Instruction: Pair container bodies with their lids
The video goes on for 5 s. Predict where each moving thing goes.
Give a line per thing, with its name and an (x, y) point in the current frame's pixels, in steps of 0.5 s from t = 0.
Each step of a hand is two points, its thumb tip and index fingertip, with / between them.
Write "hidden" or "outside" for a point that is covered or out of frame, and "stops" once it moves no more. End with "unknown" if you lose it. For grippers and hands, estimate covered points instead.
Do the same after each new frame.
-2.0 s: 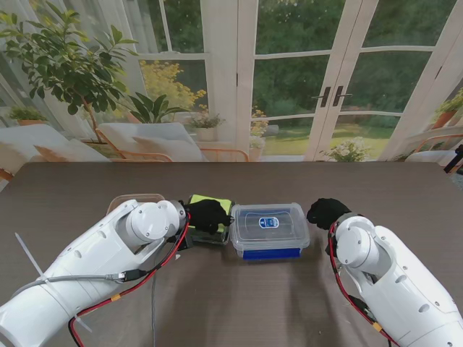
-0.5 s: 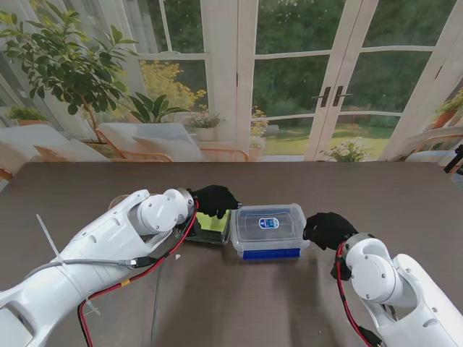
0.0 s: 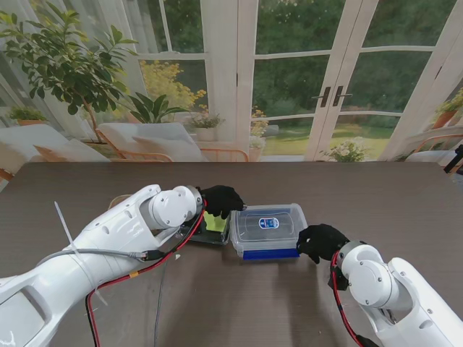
left hand: (246, 207)/(239, 210) (246, 210)/(240, 212) (247, 212)/(241, 215) (248, 214)/(242, 216) (250, 215)/(243, 217) (256, 215)/(248, 217) (261, 218)/(252, 219) (264, 226)/(255, 227) (266, 235)/(258, 237) (262, 233)/(254, 234) (256, 228)/(249, 229)
right hand: (297, 250)/(301, 239) (294, 253)/(298, 241) (293, 254)/(296, 243) (294, 253)/(298, 241) (296, 253)/(299, 241) (301, 251)/(303, 239) (305, 248)/(307, 236) (308, 245)/(310, 234) (311, 241)/(314, 232) stops

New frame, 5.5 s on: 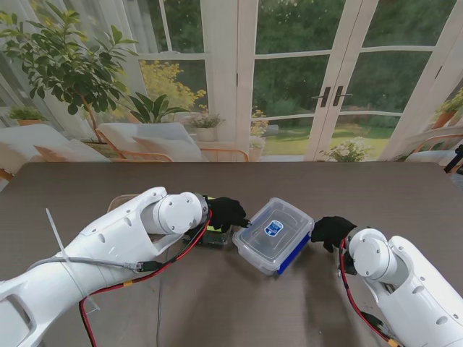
clear container with blue latches: (274, 236) (276, 239) (281, 243) (285, 245) (286, 246) (287, 247) (287, 247) (287, 246) stops
left hand: (250, 223)/(244, 225) (256, 231)/(248, 232) (261, 243)/(252, 243) (265, 250)/(255, 248) (264, 250)/(254, 249) (257, 245)/(249, 245) (258, 240)/(251, 241) (261, 239)/(253, 239) (265, 244)/(256, 244) (267, 250)/(257, 249) (272, 254)/(261, 252)
right hand: (312, 240)/(315, 231) (312, 242)/(315, 232) (312, 240)/(315, 230) (313, 236)/(314, 225) (321, 231)/(324, 220) (307, 220)/(310, 210) (298, 227)/(296, 209) (292, 234)/(288, 211) (293, 238)/(287, 213) (293, 241)/(288, 215) (295, 244)/(289, 218)

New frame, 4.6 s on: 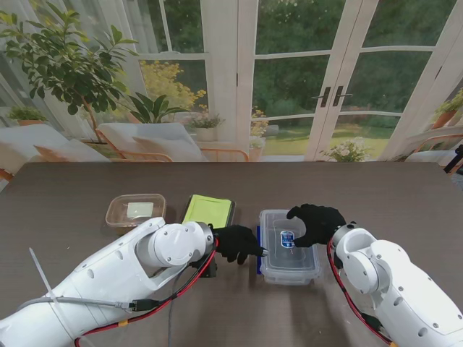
left hand: (267, 252)/(257, 250) (273, 255)/(262, 253) (265, 252)/(256, 251) (260, 238)/(253, 237) (263, 235)/(257, 235) (262, 240)/(256, 244) (262, 245)/(256, 253) (262, 249)/(256, 261) (264, 248)/(257, 263) (266, 247)/(259, 265) (263, 259)/(258, 256)

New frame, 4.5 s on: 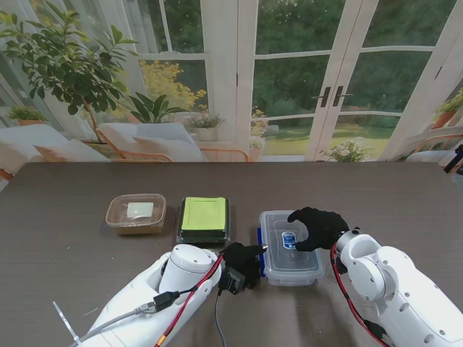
left hand: (266, 247)/(259, 265) (263, 259)/(258, 256) (259, 272)/(258, 247) (257, 280)/(259, 239) (260, 280)/(265, 236) (262, 280)/(272, 233) (264, 279)/(275, 230) (266, 278)/(277, 230) (266, 278)/(278, 232) (262, 275)/(277, 236) (260, 272)/(275, 239)

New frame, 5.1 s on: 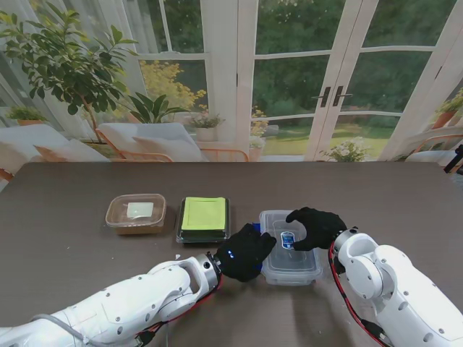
left hand: (260, 272)/(275, 239) (256, 264)/(267, 238) (252, 256)/(259, 236) (252, 246)/(254, 231) (257, 231)/(251, 221) (257, 236)/(251, 227) (259, 244)/(251, 237) (263, 251)/(256, 247) (271, 252)/(262, 251) (281, 257)/(270, 258) (270, 253)/(261, 254)
right hand: (292, 245)/(287, 220) (292, 245)/(287, 220) (292, 245)/(287, 220) (292, 245)/(287, 220) (292, 244)/(287, 220) (296, 238)/(294, 213) (300, 230)/(307, 209) (297, 230)/(311, 215) (297, 228)/(310, 213) (294, 228)/(304, 213) (294, 230)/(302, 214)

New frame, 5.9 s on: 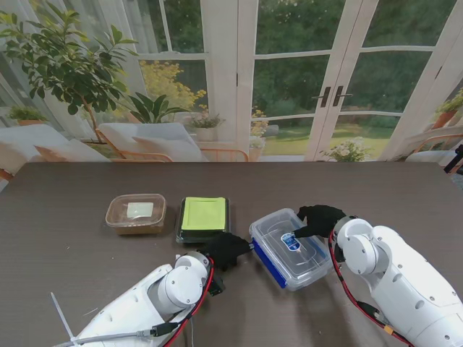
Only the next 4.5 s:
left hand: (252, 246)/(246, 246) (256, 245)/(250, 242) (258, 243)/(252, 241) (254, 239)/(248, 243) (253, 235)/(247, 250) (255, 239)/(248, 244) (258, 246)/(250, 235) (256, 251)/(249, 236) (255, 252)/(249, 235) (255, 252)/(244, 230)
right hand: (293, 233)/(299, 216) (293, 235)/(299, 217) (292, 236)/(298, 217) (292, 237)/(298, 218) (291, 238)/(297, 218) (291, 239)/(297, 217) (291, 239)/(297, 217) (290, 239)/(297, 216) (288, 239)/(297, 211) (284, 238)/(294, 212)

